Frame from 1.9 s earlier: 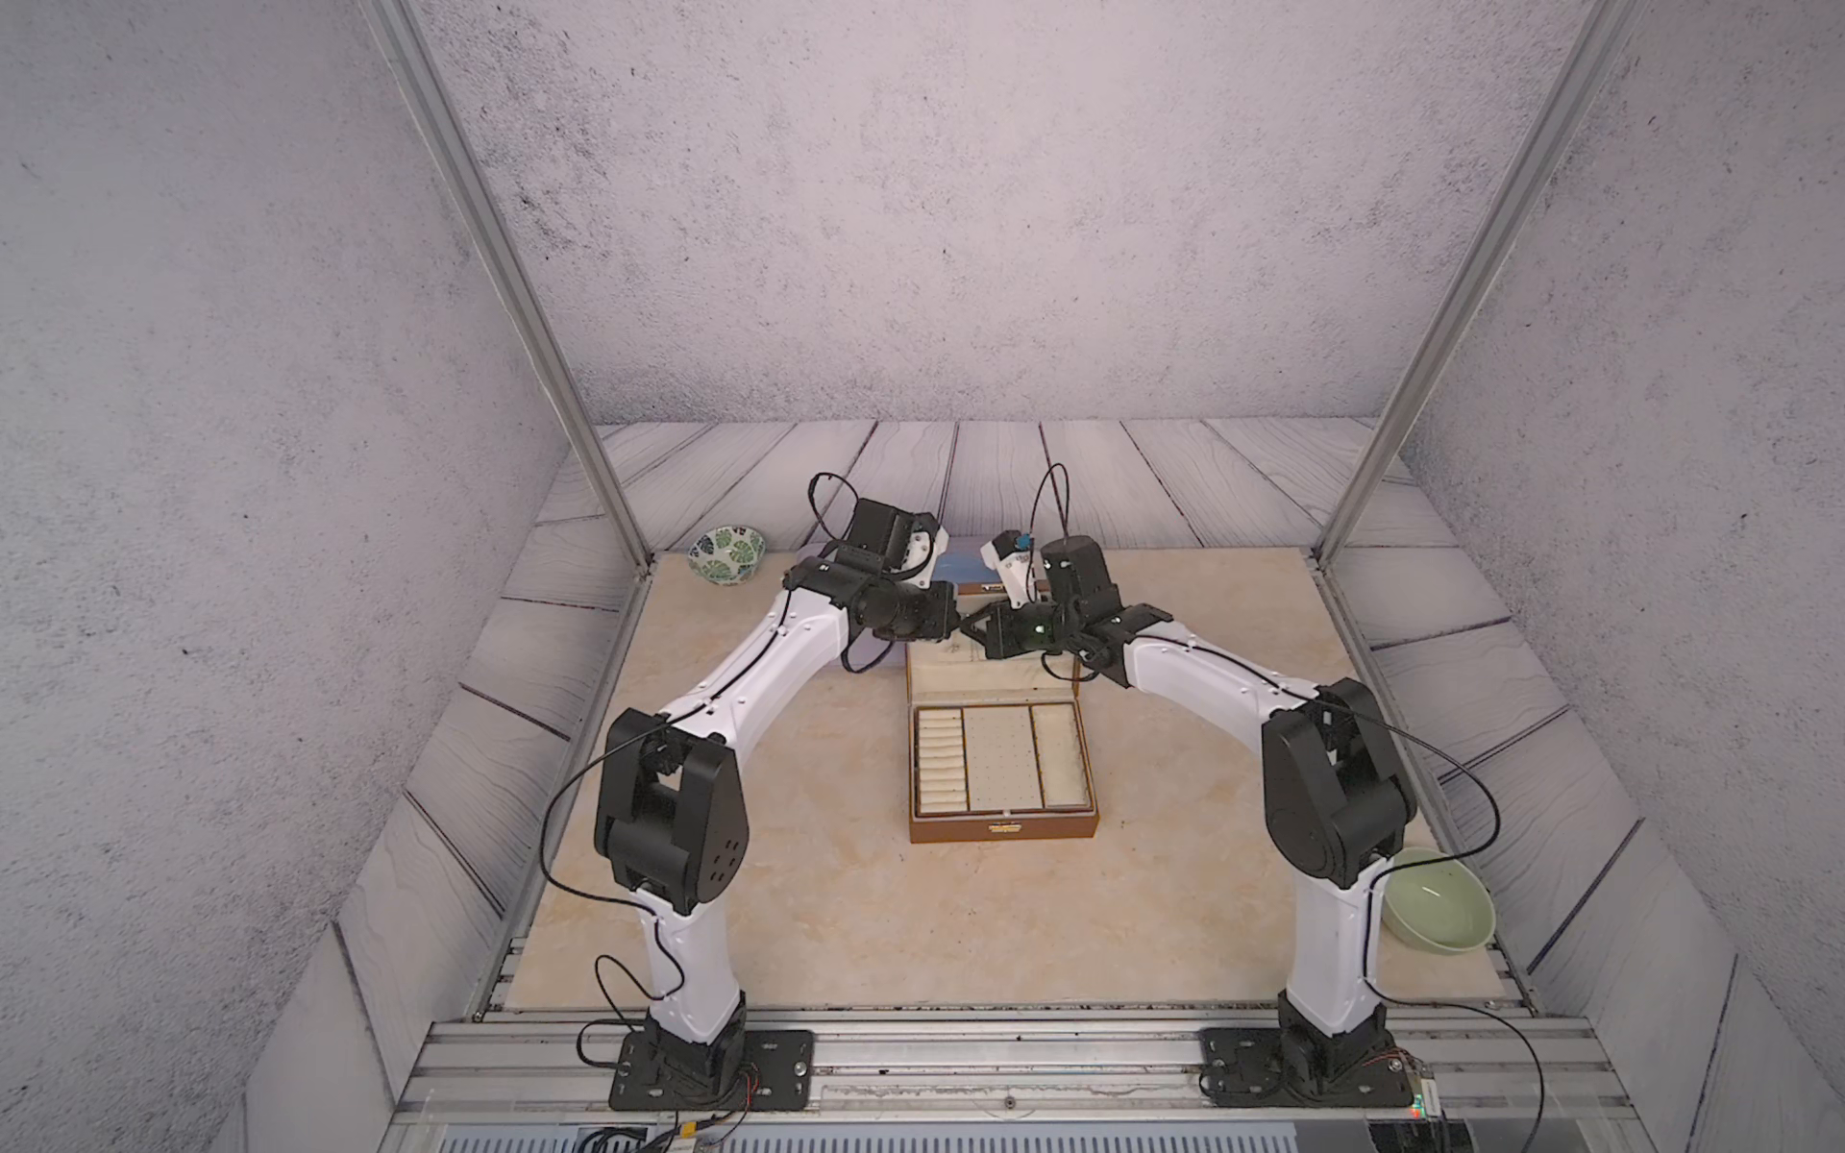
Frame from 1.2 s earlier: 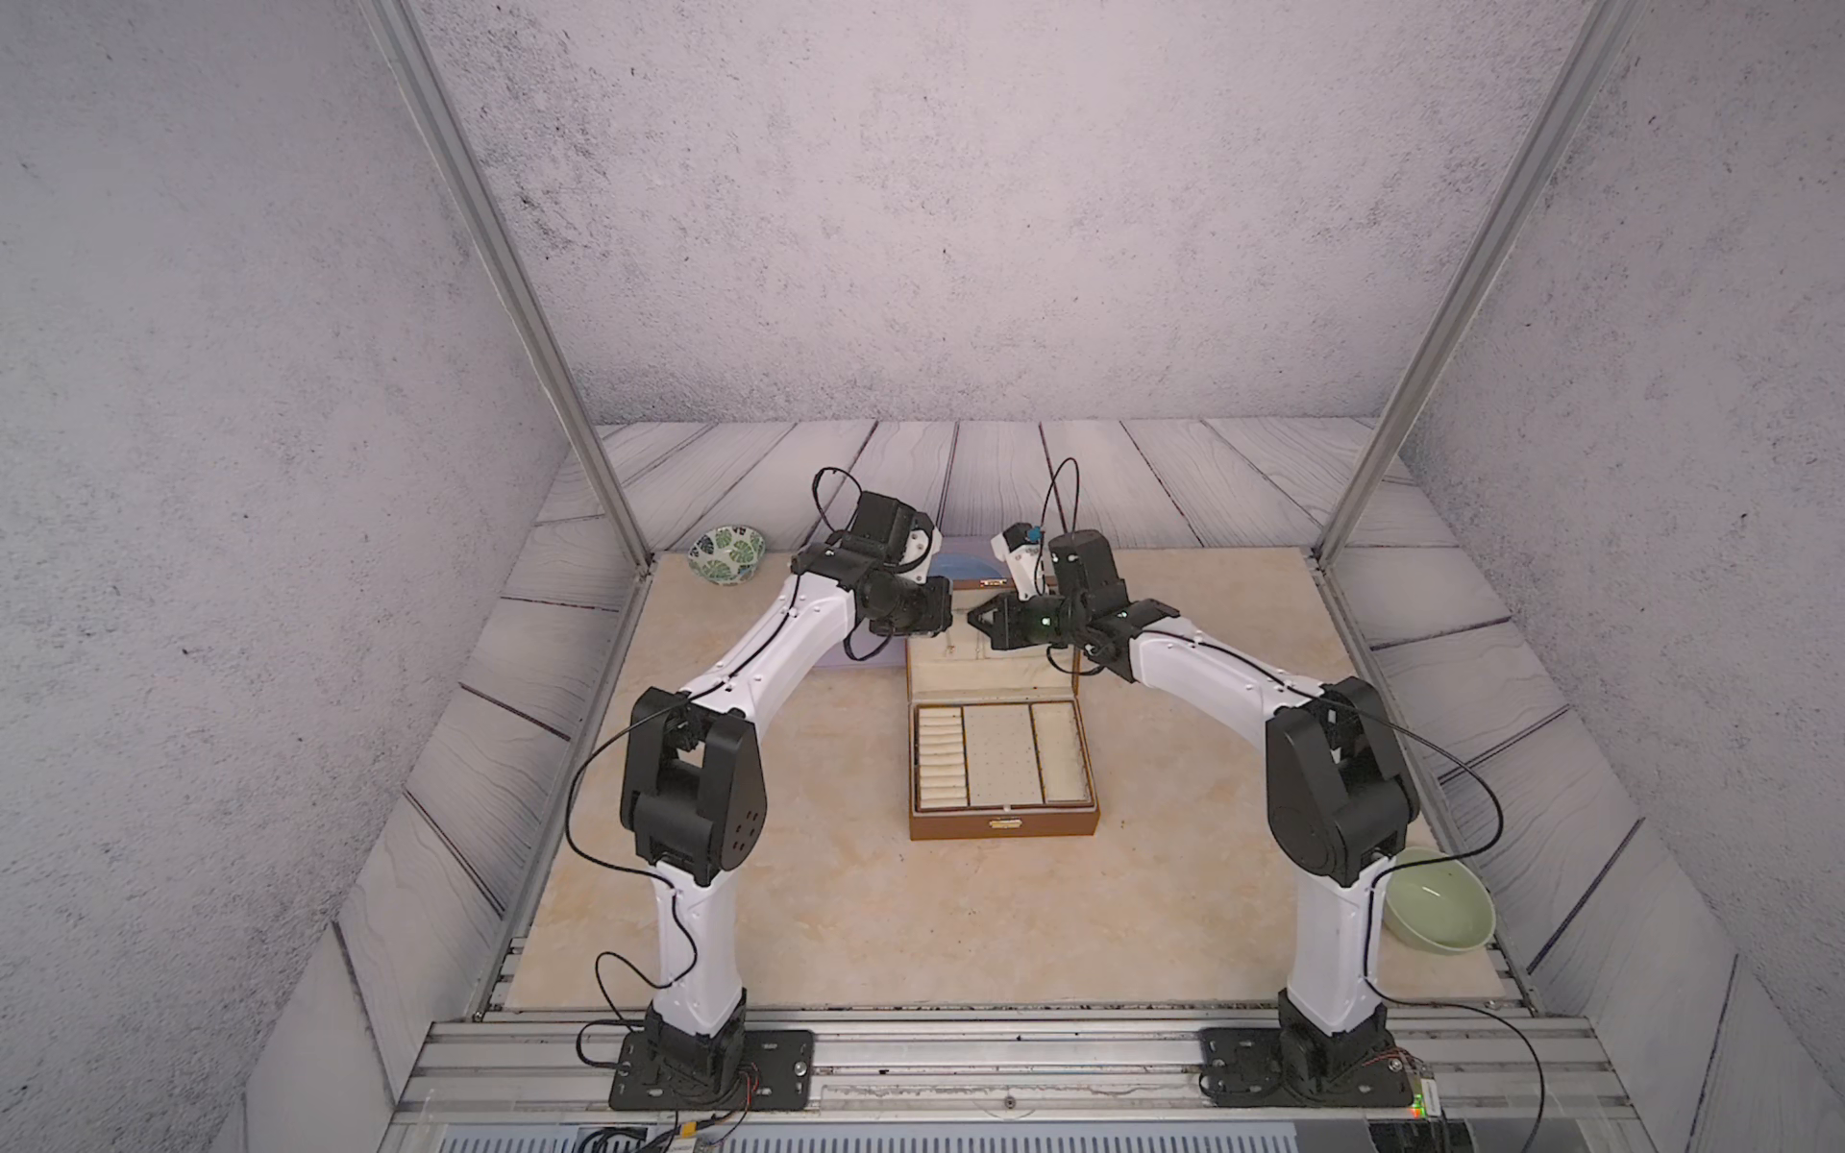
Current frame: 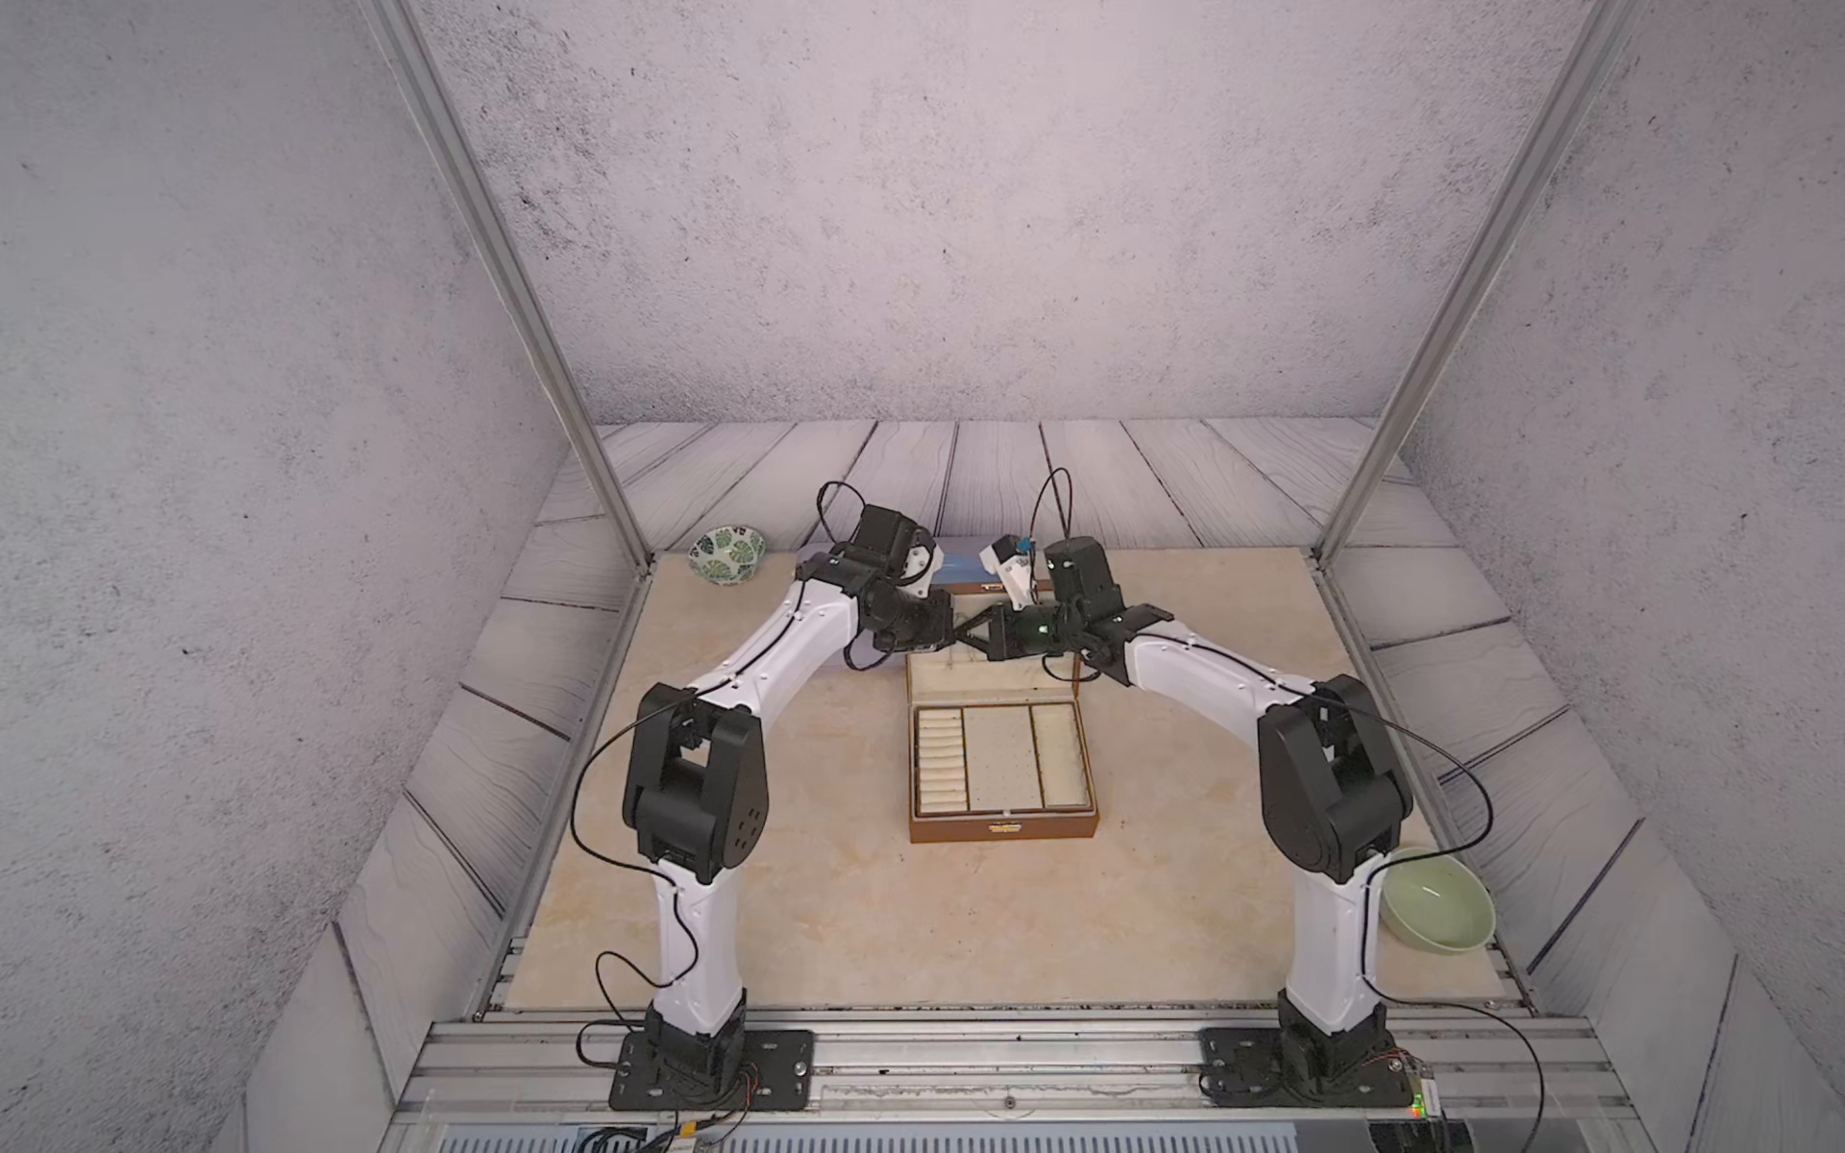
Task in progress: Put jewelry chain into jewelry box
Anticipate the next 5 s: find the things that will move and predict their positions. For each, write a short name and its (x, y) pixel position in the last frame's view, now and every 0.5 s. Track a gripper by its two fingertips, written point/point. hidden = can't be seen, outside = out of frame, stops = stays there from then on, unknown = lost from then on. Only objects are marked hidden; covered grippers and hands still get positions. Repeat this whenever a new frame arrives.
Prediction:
robot's right gripper: (956, 634)/(957, 634) (946, 635)/(947, 635) (942, 629)/(943, 629) (940, 625)/(941, 625) (942, 626)/(943, 626) (963, 635)/(965, 635) (967, 637)/(969, 637) (968, 651)/(977, 649) (951, 658)/(962, 654) (941, 664)/(952, 659) (939, 671)/(946, 668)

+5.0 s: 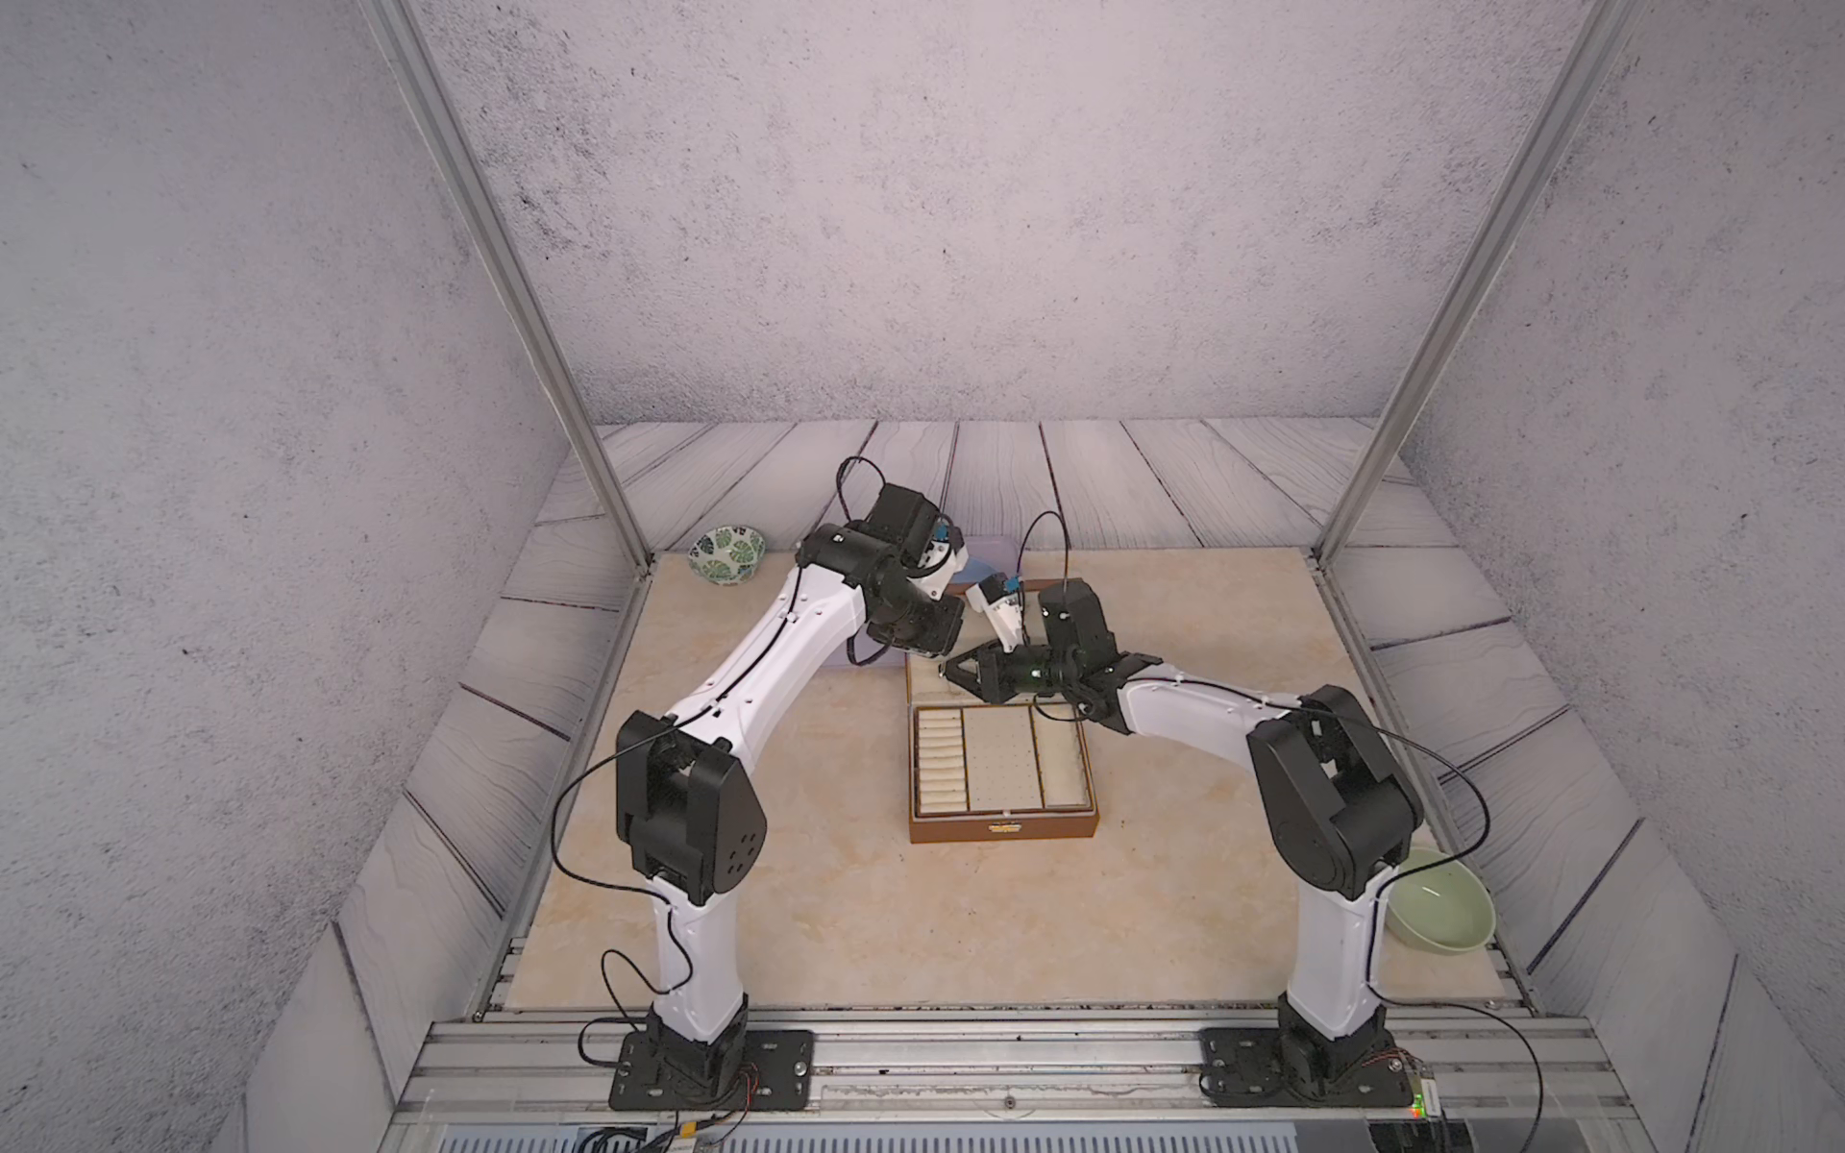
robot's left gripper: (950, 645)/(952, 645) (949, 643)/(950, 643) (946, 626)/(947, 627) (941, 628)/(942, 628) (941, 622)/(942, 622) (942, 614)/(944, 614) (945, 613)/(946, 613) (946, 609)/(947, 609) (936, 630)/(937, 630) stops
robot's right gripper: (939, 671)/(946, 668) (948, 664)/(948, 663) (976, 638)/(977, 637) stops

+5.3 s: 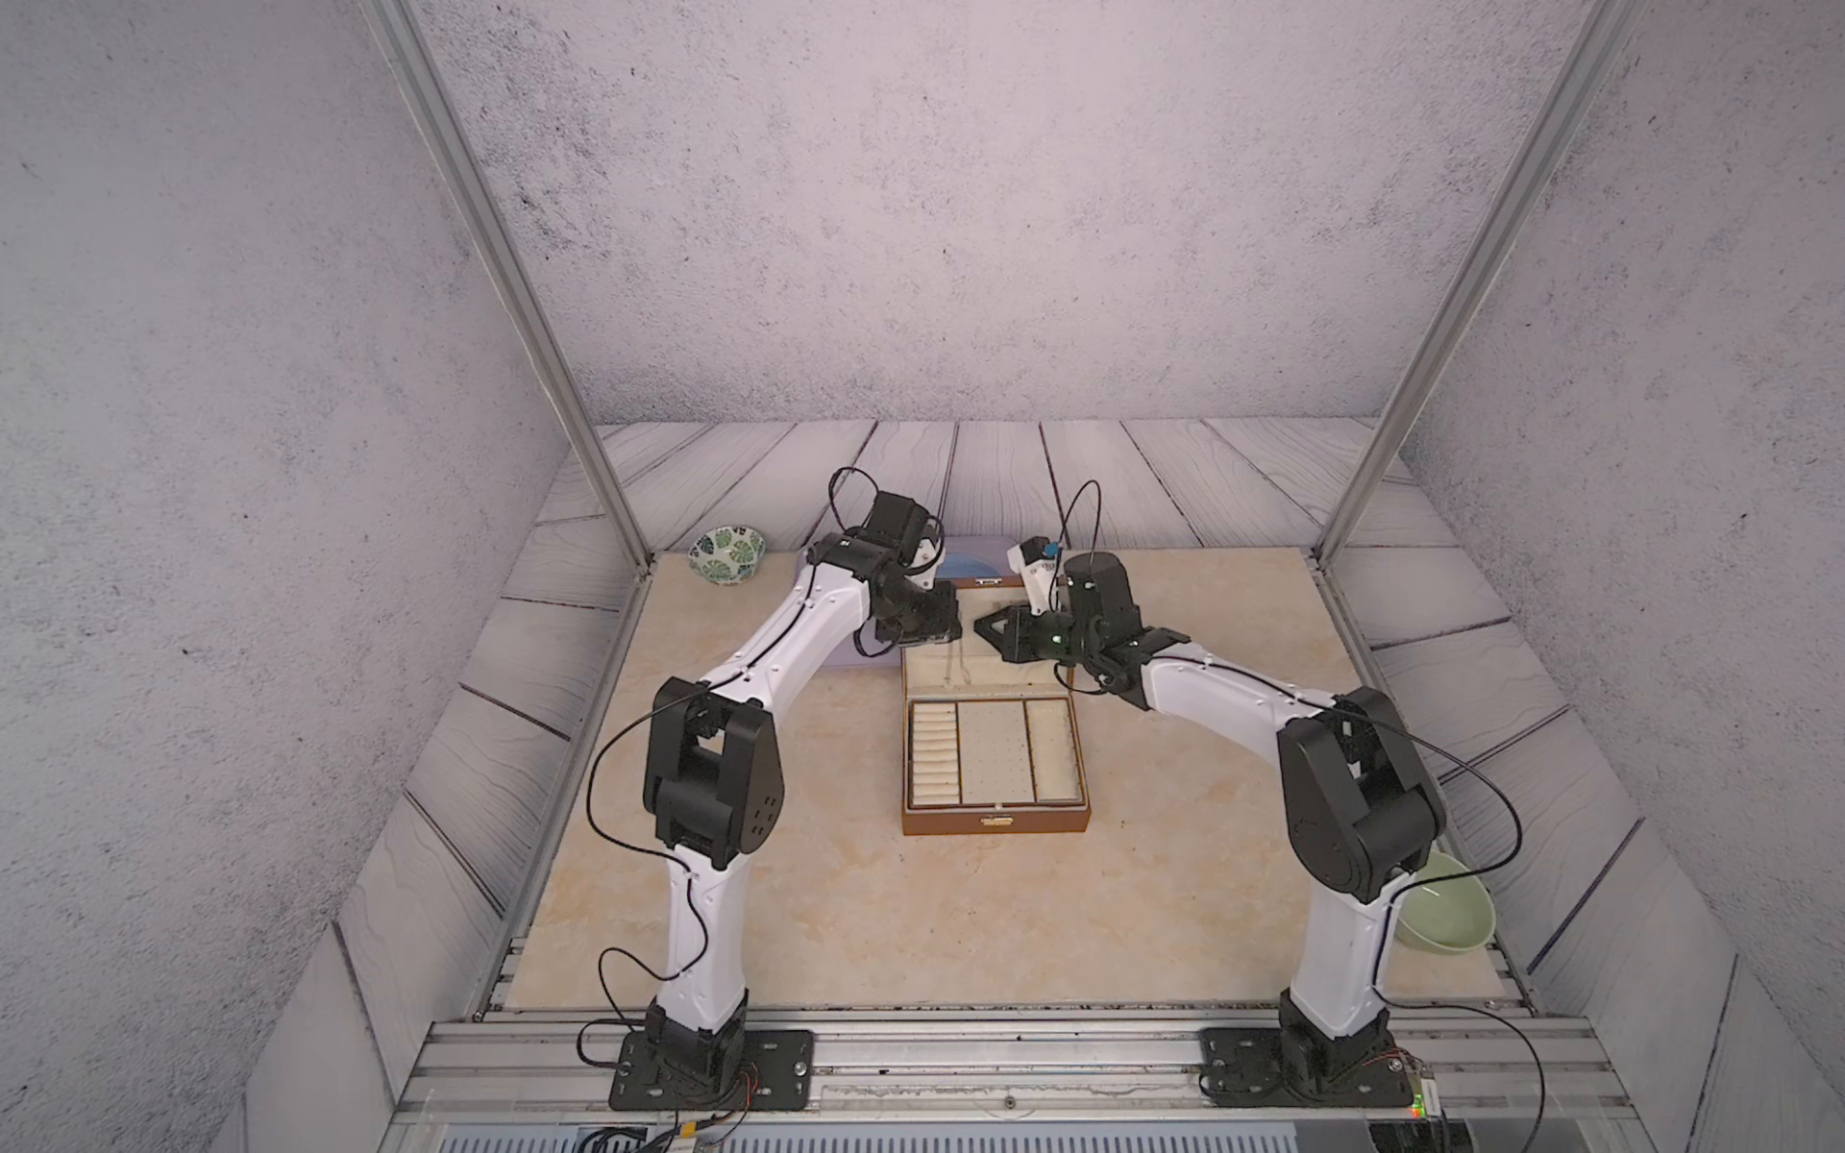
robot's left gripper: (941, 635)/(960, 633) (912, 621)/(932, 619) (868, 659)/(907, 652) (877, 680)/(918, 671) (879, 682)/(920, 673) (880, 682)/(921, 673) (880, 682)/(921, 673) (880, 696)/(918, 687) (891, 758)/(921, 750) (924, 780)/(953, 773) (929, 784)/(958, 778)
robot's right gripper: (975, 626)/(980, 626) (987, 633)/(997, 632) (983, 599)/(1015, 578) (953, 612)/(987, 572) (947, 615)/(976, 572) (951, 605)/(972, 571) (953, 598)/(971, 570) (991, 599)/(1023, 575) (991, 658)/(1017, 649) (981, 679)/(999, 677) (978, 678)/(995, 678)

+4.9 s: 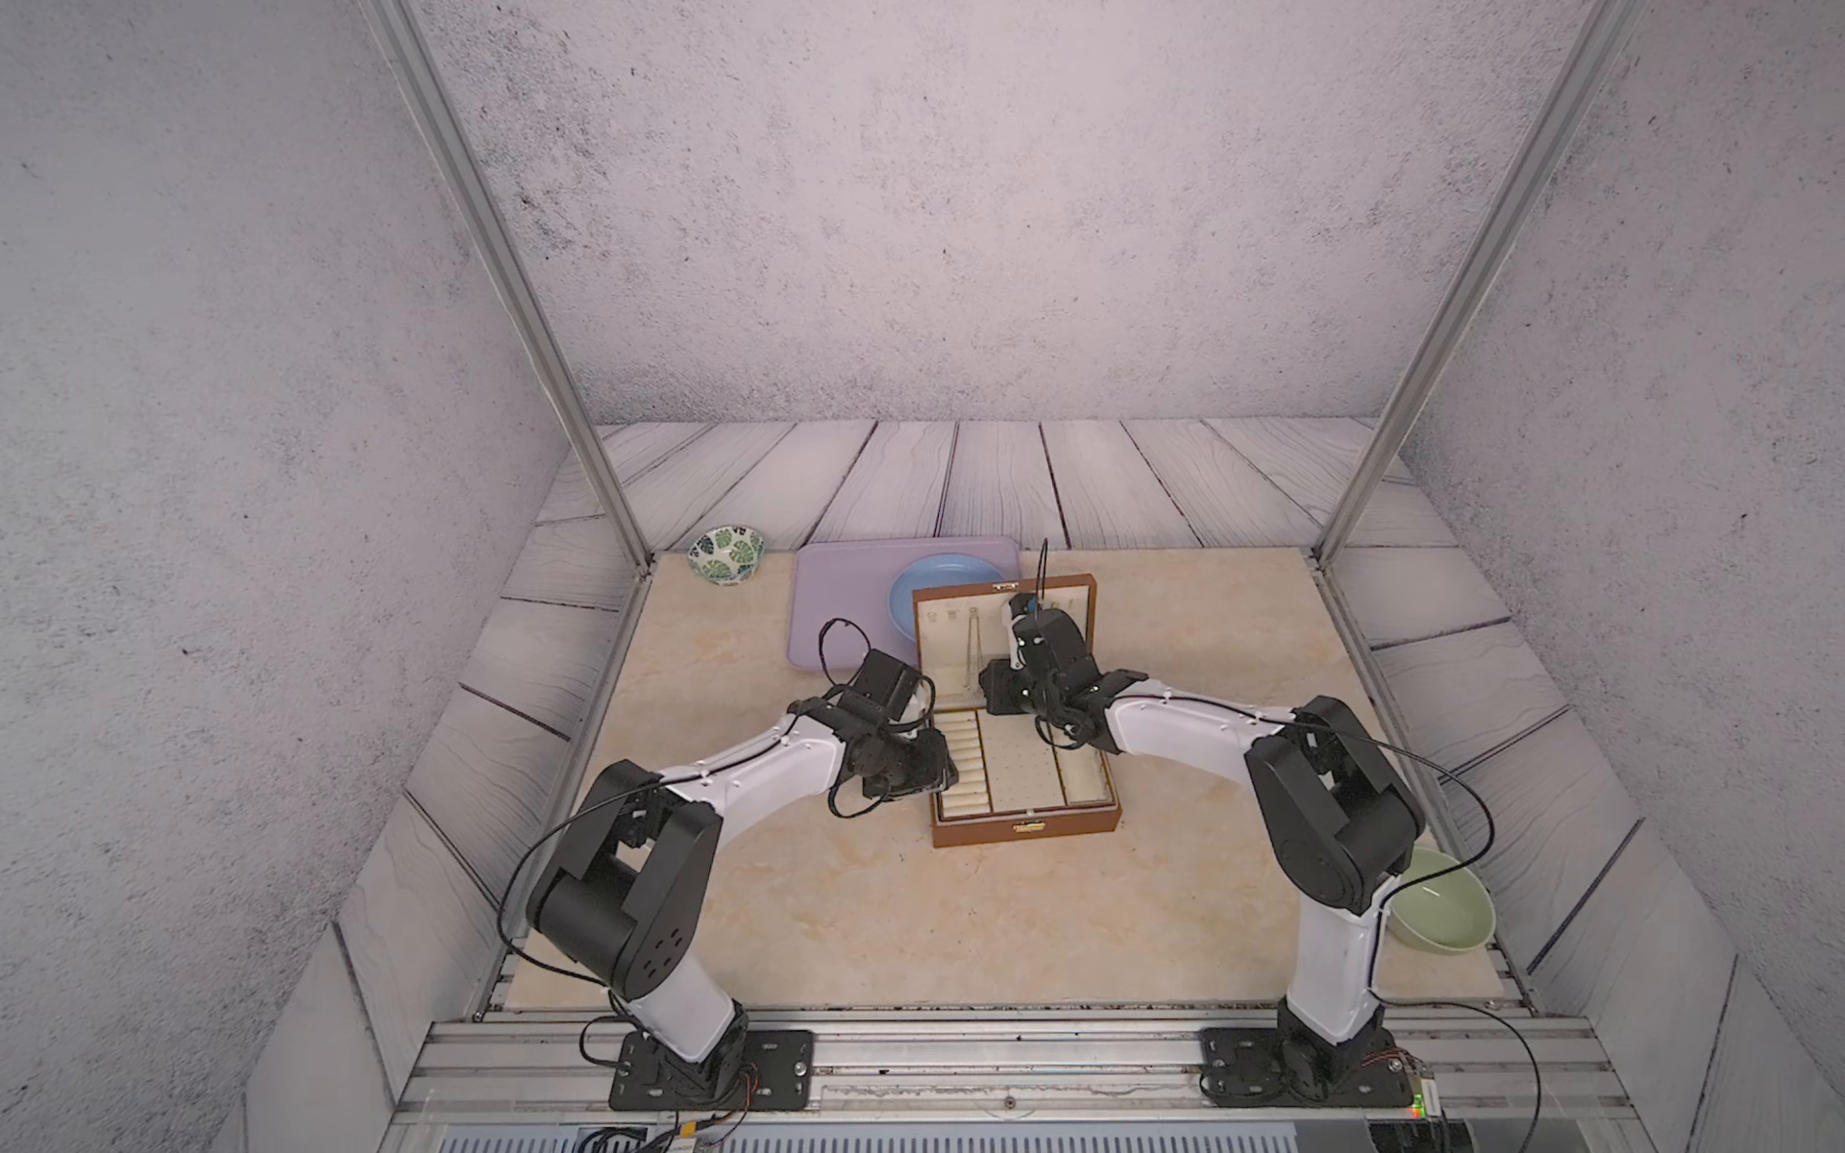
robot's right gripper: (980, 678)/(997, 678) (977, 679)/(989, 680) (986, 677)/(988, 677) (1006, 654)/(1008, 654) (986, 684)/(1001, 684) (974, 687)/(991, 688) (986, 683)/(987, 683) (1019, 650)/(1019, 650) (1006, 652)/(1008, 652) (992, 655)/(1005, 655) (1005, 634)/(1027, 636)

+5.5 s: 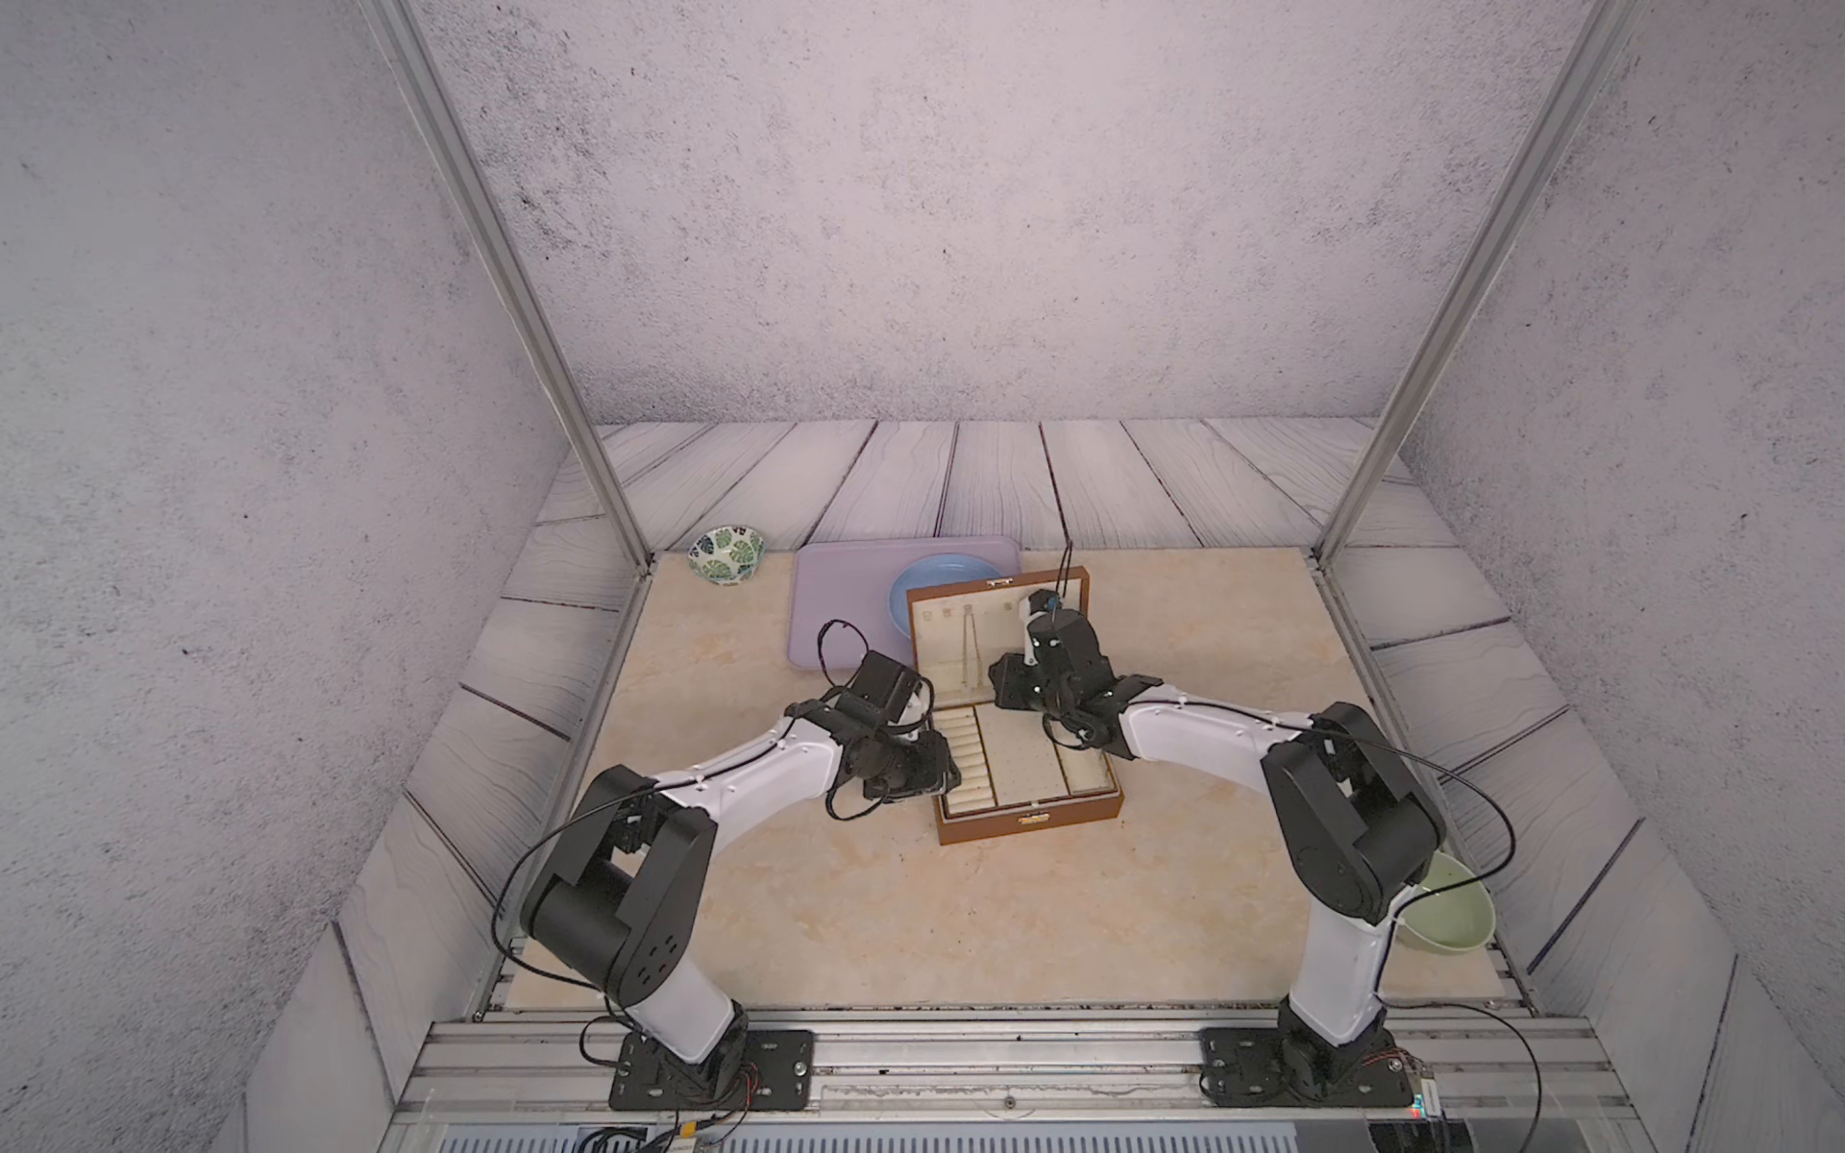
robot's left gripper: (932, 786)/(960, 781) (931, 787)/(960, 782) (931, 787)/(960, 782) (931, 787)/(960, 782) (931, 788)/(959, 783) (931, 788)/(959, 783) (931, 788)/(959, 783) (931, 788)/(959, 783) (931, 788)/(959, 783) (899, 776)/(930, 772) (862, 774)/(903, 768)
robot's right gripper: (988, 671)/(1004, 673) (972, 682)/(986, 683) (980, 679)/(984, 680) (989, 664)/(990, 664) (983, 634)/(984, 634) (976, 643)/(977, 643) (982, 650)/(986, 651) (985, 655)/(997, 656) (994, 633)/(1013, 637) (996, 654)/(1013, 666) (996, 651)/(1009, 667)

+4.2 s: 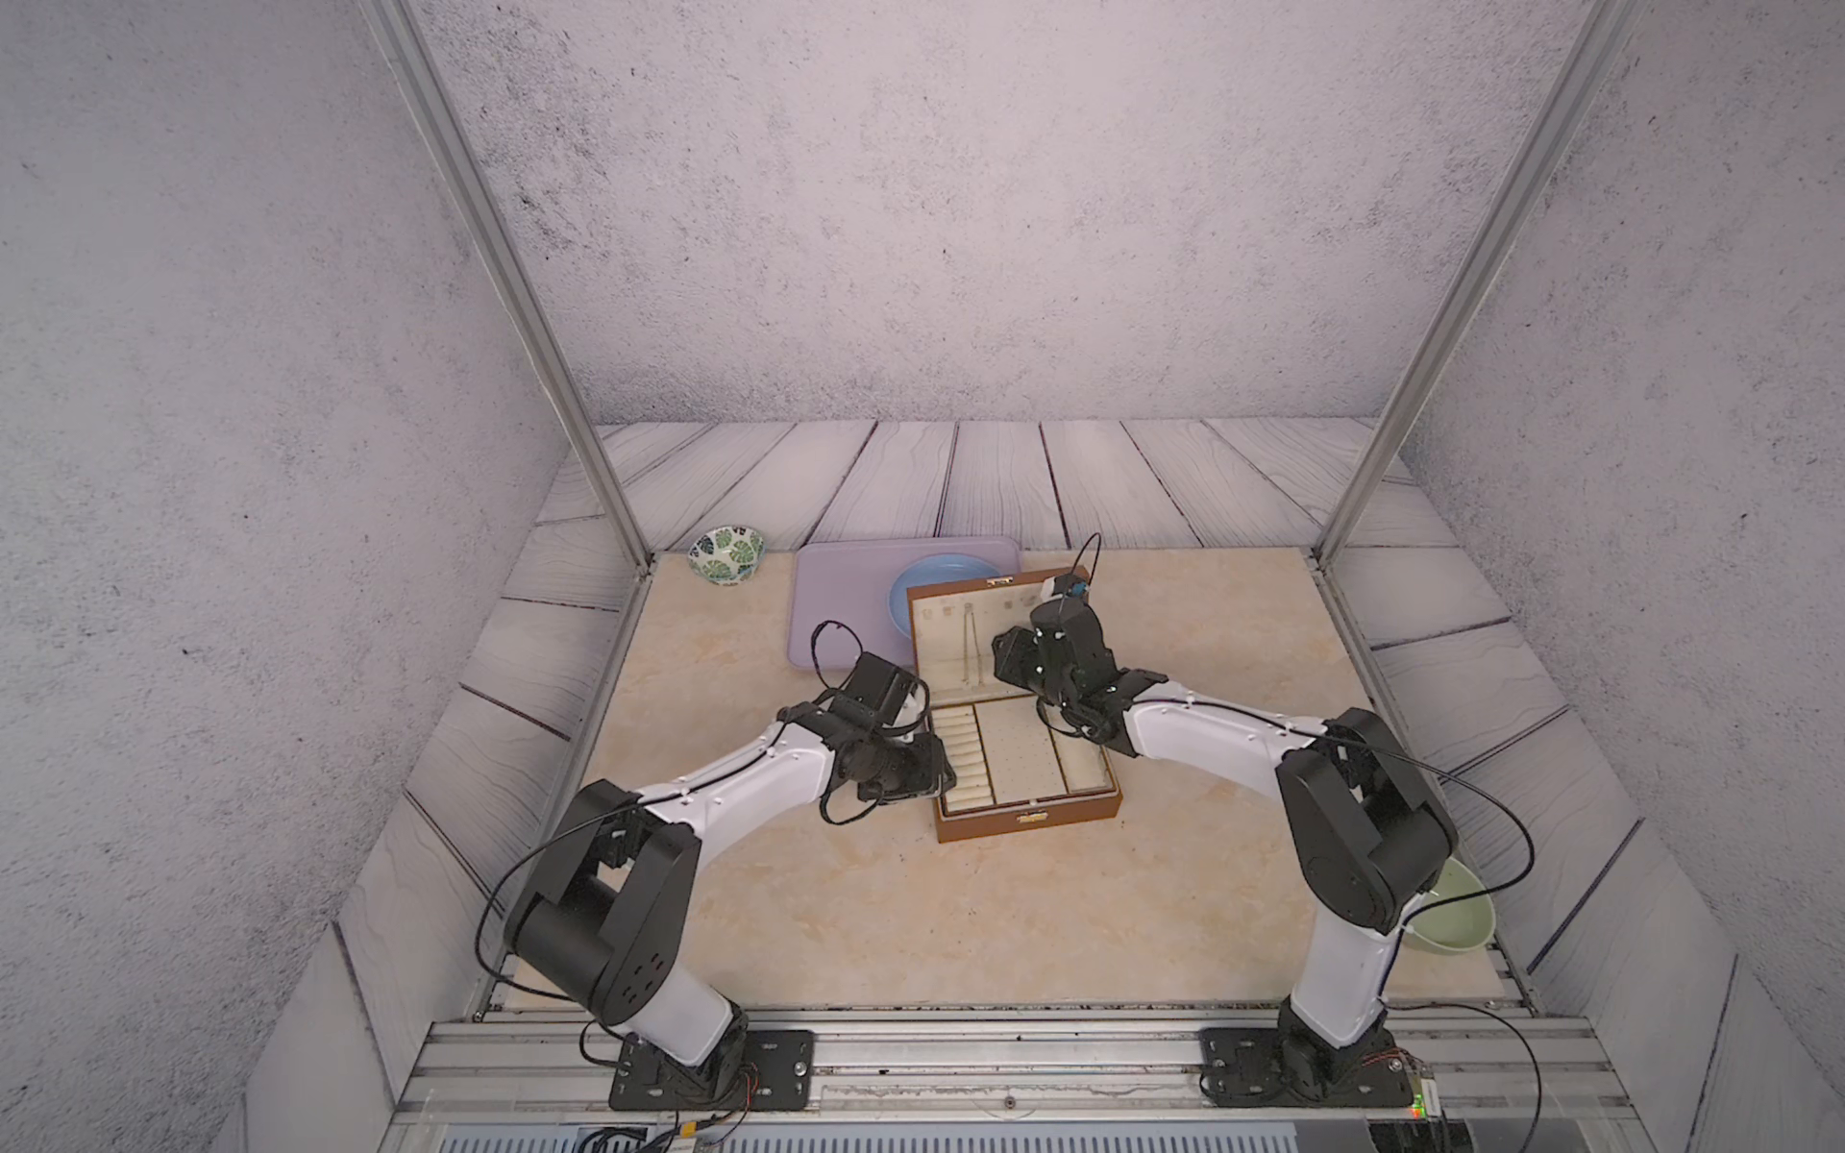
robot's left gripper: (926, 786)/(955, 781) (879, 772)/(915, 767) (857, 773)/(898, 767) (856, 772)/(898, 767) (857, 771)/(898, 765) (860, 770)/(900, 763) (920, 722)/(950, 714) (959, 666)/(980, 659) (953, 659)/(977, 659) (966, 651)/(988, 651) (983, 644)/(1000, 631)

